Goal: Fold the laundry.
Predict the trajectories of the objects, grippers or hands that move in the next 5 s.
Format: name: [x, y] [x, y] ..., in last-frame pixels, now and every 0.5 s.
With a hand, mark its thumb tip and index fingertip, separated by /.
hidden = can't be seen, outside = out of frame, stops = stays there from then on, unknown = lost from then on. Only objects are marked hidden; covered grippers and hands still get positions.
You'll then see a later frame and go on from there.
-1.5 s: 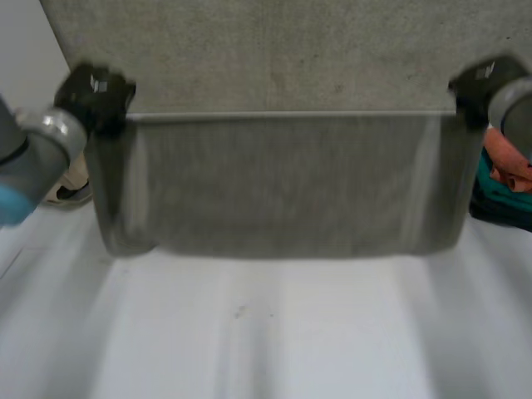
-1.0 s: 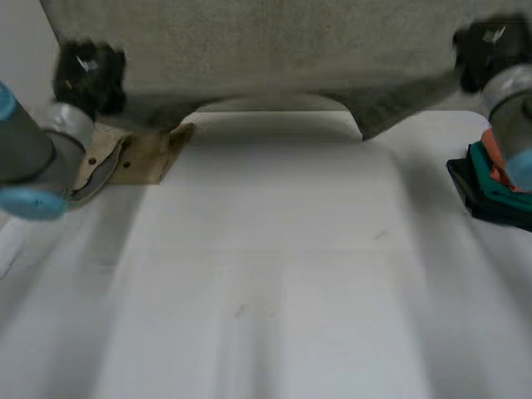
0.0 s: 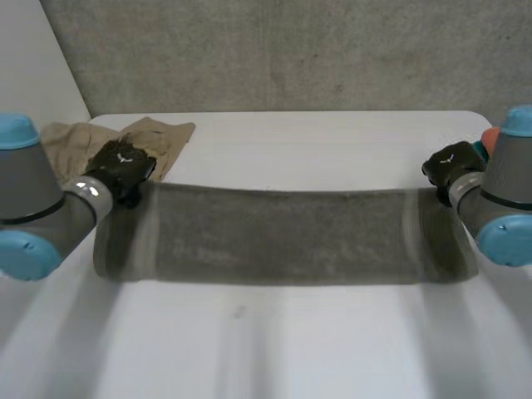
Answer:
grey towel: [285, 235] [309, 241] [332, 246] [318, 247] [292, 250] [281, 257] [261, 263] [261, 263] [262, 261] [332, 205] [501, 73]
left robot hand: [136, 198]/[151, 176] [151, 209]/[173, 163] [166, 220]/[194, 151] [165, 220]/[195, 142] [172, 224]/[202, 143] [197, 238]/[223, 158] [231, 261]/[249, 183] [236, 266]/[268, 186] [262, 224]/[332, 134] [273, 225]/[350, 131] [275, 185]/[349, 79]
right robot hand: [443, 199]/[428, 176] [480, 222]/[467, 198] [516, 245]/[506, 220] [213, 270]/[205, 248] [316, 277]/[302, 248] [350, 277]/[329, 229] [294, 271]/[268, 199] [300, 301]/[271, 232] [279, 313]/[245, 252] [273, 299]/[249, 256] outside

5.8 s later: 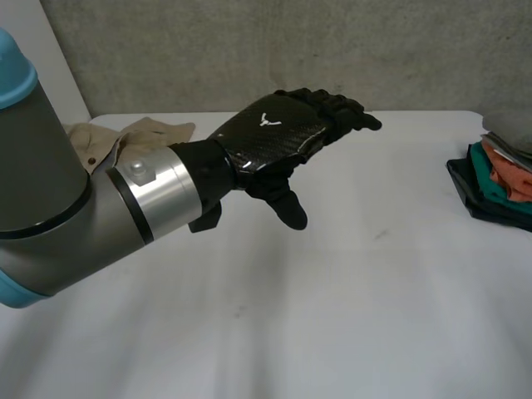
khaki shorts: [104, 160] [104, 160] [104, 160] [104, 160] [104, 160] [104, 160] [104, 160] [104, 160] [104, 160] [158, 187] [212, 215]
left robot hand: [302, 226]/[381, 126] [192, 192]/[237, 112] [82, 158]/[93, 99] [106, 130]/[109, 97] [115, 113]/[116, 74] [110, 157]/[117, 120] [124, 145]/[128, 84] [115, 151]/[118, 105] [101, 160]/[101, 140] [122, 173]/[130, 140] [142, 185]/[159, 140]
right robot hand: outside outside [385, 247]/[344, 179] [396, 263]/[356, 195] [401, 263]/[363, 195] [405, 263]/[367, 196] [407, 266]/[367, 198] [407, 268]/[368, 202] [407, 270]/[368, 205] [396, 278]/[361, 209] [386, 286]/[354, 213]

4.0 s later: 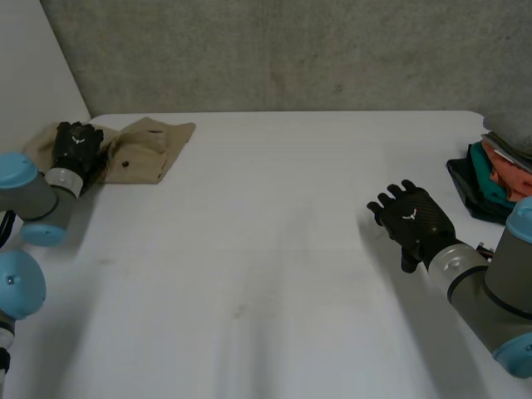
khaki shorts: [104, 160] [158, 187] [212, 215] [266, 243] [281, 217] [296, 207] [296, 204] [285, 194] [283, 204] [283, 220] [280, 211]
left robot hand: [101, 160]/[101, 140] [122, 173]/[130, 140] [142, 185]/[159, 140] [162, 197]/[188, 140] [171, 214]/[188, 184] [187, 226]/[206, 180] [180, 233]/[200, 182] [197, 236]/[210, 207] [195, 218]/[206, 195] [187, 193]/[197, 173] [170, 152]/[177, 131]
right robot hand: [407, 270]/[368, 205] [396, 278]/[361, 209] [386, 286]/[354, 213] [375, 294]/[347, 216] [381, 182]/[365, 143] [391, 172]/[370, 112] [371, 224]/[357, 193] [342, 192]/[331, 174] [346, 227]/[332, 186] [357, 285]/[339, 215] [380, 268]/[359, 192]

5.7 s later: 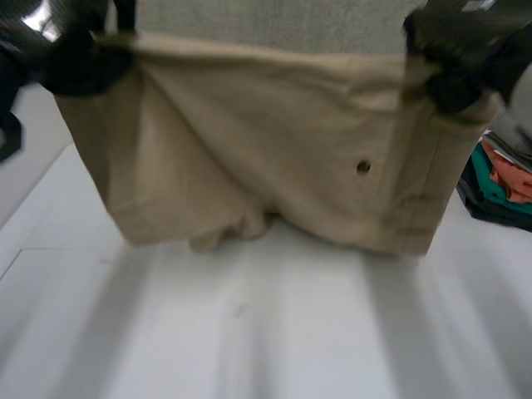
khaki shorts: [270, 141] [271, 132] [267, 119] [285, 245] [293, 245] [295, 225] [324, 235] [319, 242] [304, 244] stops
left robot hand: [129, 60]/[126, 32] [156, 86]/[162, 61] [153, 141]/[162, 115] [176, 299]/[200, 271] [211, 230]/[234, 201] [235, 185]/[265, 131] [231, 196]/[269, 120] [221, 179]/[251, 93] [251, 219]/[274, 142] [270, 219]/[301, 140] [282, 200]/[337, 110]
right robot hand: [434, 90]/[413, 52] [385, 82]/[372, 57] [385, 120]/[370, 94] [397, 287]/[375, 262] [386, 242]/[371, 217] [383, 249]/[366, 198] [426, 251]/[409, 208] [355, 249]/[313, 198] [325, 260]/[287, 194] [348, 259]/[318, 187] [340, 266]/[309, 192]

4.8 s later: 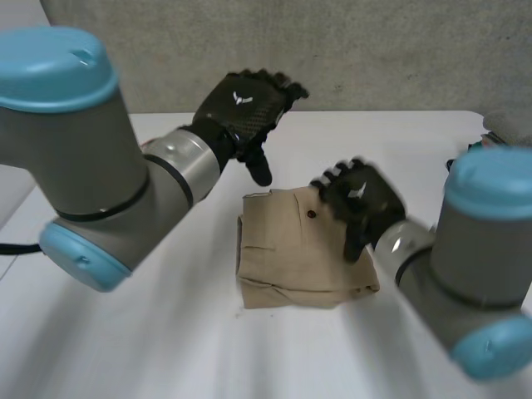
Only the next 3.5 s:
grey towel: [515, 140] [515, 140] [515, 140] [518, 156] [520, 162] hidden hidden hidden
khaki shorts: [305, 248] [299, 245] [328, 165] [461, 145] [515, 140] [514, 136] stops
left robot hand: [266, 184]/[308, 95] [306, 225]/[382, 132] [304, 193]/[382, 80] [303, 188]/[380, 74] [309, 188]/[388, 73] [324, 193]/[410, 73] outside [3, 238]/[23, 169]
right robot hand: [350, 260]/[312, 184] [324, 274]/[304, 204] [359, 145]/[349, 121] outside outside outside outside [366, 225]/[323, 150]

